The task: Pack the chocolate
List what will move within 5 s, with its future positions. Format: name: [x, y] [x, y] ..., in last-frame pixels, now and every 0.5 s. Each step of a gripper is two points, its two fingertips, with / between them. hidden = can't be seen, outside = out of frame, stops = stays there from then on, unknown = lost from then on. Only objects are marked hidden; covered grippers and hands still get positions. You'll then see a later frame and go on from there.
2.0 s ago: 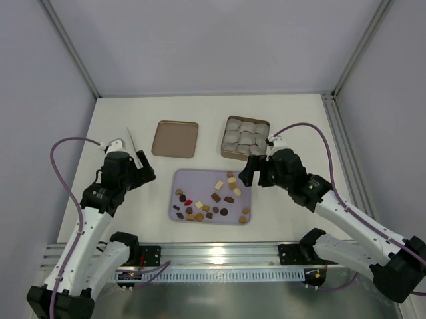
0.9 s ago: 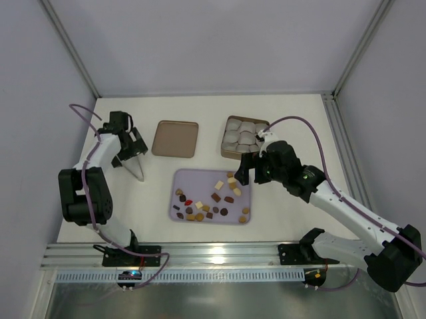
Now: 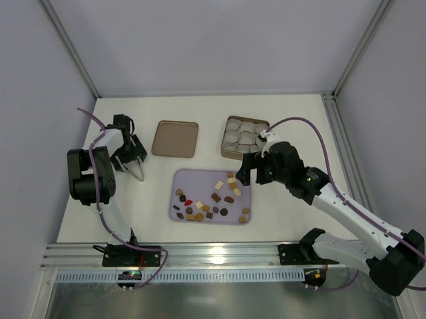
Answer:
metal tongs: [130, 158] [132, 159] [129, 155] [126, 150] [135, 145] [152, 147] [172, 154] [196, 175] [207, 187] [209, 192] [209, 194]
robot's left gripper: [124, 171]/[142, 162] [131, 168]/[139, 164] [124, 163]/[133, 158] [121, 163]/[130, 158] [130, 154]/[140, 150] [146, 153]/[156, 150] [165, 160]/[176, 159] [187, 180]/[198, 182] [198, 190]/[208, 194] [200, 196]/[209, 200] [201, 198]/[209, 201]
robot's right gripper: [237, 175]/[258, 171] [238, 176]/[258, 171] [238, 176]/[258, 172] [237, 176]/[258, 171] [239, 172]/[261, 168] [244, 171]/[266, 168] [248, 169]/[271, 167] [250, 169]/[273, 167] [252, 170]/[275, 168] [254, 172]/[277, 170] [254, 173]/[277, 171]

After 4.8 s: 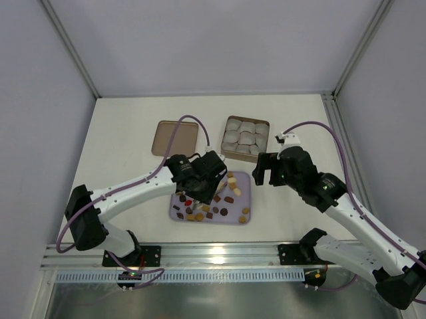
metal tongs: [209, 193] [209, 194] [210, 191] [218, 170] [223, 145] [224, 140] [226, 134] [226, 134] [226, 134] [223, 137] [220, 142]
white rectangular chocolate: [219, 185] [219, 185] [221, 181] hidden hidden hidden hidden hidden hidden hidden [233, 126]
robot's left gripper: [200, 198]/[209, 201] [203, 199]/[208, 201] [205, 195]/[210, 197] [212, 178]/[217, 180] [216, 145]/[220, 146] [220, 134]/[225, 135] [222, 134]/[226, 136] [221, 134]/[226, 136] [221, 134]/[227, 136] [223, 130]/[229, 132] [213, 148]/[220, 151]

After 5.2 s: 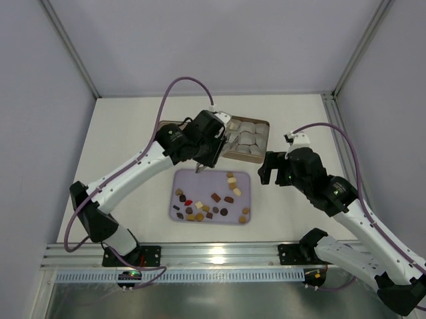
metal tongs: [216, 154] [216, 185] [218, 191] [218, 191] stops
robot's left gripper: [209, 158]/[216, 162] [206, 188]/[213, 193] [210, 193]/[218, 198] [210, 193]/[218, 198] [208, 193]/[216, 198] stops

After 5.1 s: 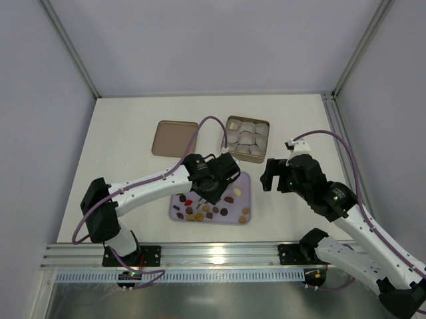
metal tongs: [216, 194] [216, 194] [216, 192] [217, 182] [223, 157] [230, 135] [237, 136] [237, 137] [237, 136] [234, 134] [221, 146]
caramel square chocolate: hidden hidden [228, 183] [229, 173] [232, 158] hidden hidden hidden hidden hidden [245, 130]
robot's left gripper: [206, 196]/[213, 200] [207, 196]/[212, 200] [207, 195]/[212, 198] [209, 189]/[214, 192] [216, 157]/[221, 160] [227, 136]/[231, 139] [234, 137]/[238, 139] [232, 138]/[238, 140] [232, 137]/[239, 140] [231, 132]/[238, 135] [214, 149]/[221, 153]

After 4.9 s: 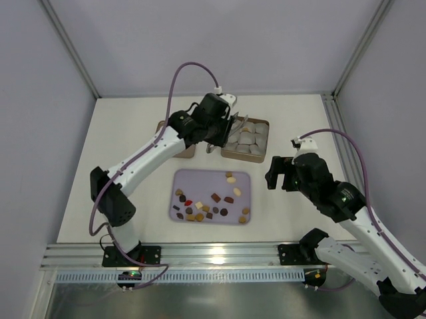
metal tongs: [226, 134] [209, 176] [199, 198] [201, 202] [201, 203] [202, 204] [202, 206] [202, 207] [203, 207] [202, 205] [202, 202]
robot's left gripper: [219, 138]/[227, 141] [201, 180]/[208, 185] [190, 202]/[197, 207] [190, 204]/[198, 210] [191, 205]/[199, 211] [191, 207]/[199, 212] [192, 208]/[200, 214] [193, 209]/[200, 215] [194, 209]/[201, 215] [195, 208]/[200, 213] [193, 204]/[198, 208]

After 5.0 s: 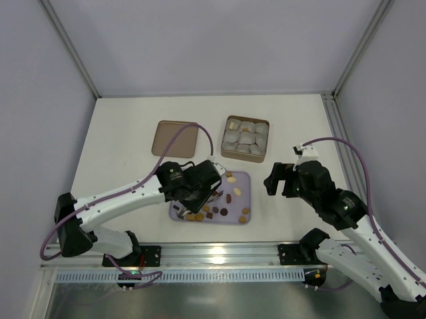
metal tongs: [201, 203] [208, 186] [230, 151] [244, 138] [249, 137] [251, 136] [251, 136] [245, 133] [228, 145] [213, 183] [216, 206]
brown rectangular chocolate: [215, 194] [223, 174] [244, 139] [255, 126] [259, 127] [262, 129] stops
robot's left gripper: [193, 204]/[199, 208] [197, 191]/[203, 195] [221, 154]/[227, 157] [240, 138]/[245, 140] [243, 139]/[248, 141] [244, 138]/[251, 142] [244, 137]/[251, 141] [238, 134]/[245, 138] [220, 148]/[227, 151] [203, 187]/[211, 191] [206, 209]/[214, 214]
robot's right gripper: [265, 181]/[289, 180] [266, 181]/[289, 180] [267, 179]/[291, 178] [271, 176]/[296, 176] [272, 176]/[296, 177] [272, 176]/[296, 177] [272, 176]/[296, 177] [271, 177]/[296, 177] [270, 178]/[294, 178] [268, 180]/[292, 180] [268, 182]/[292, 181]

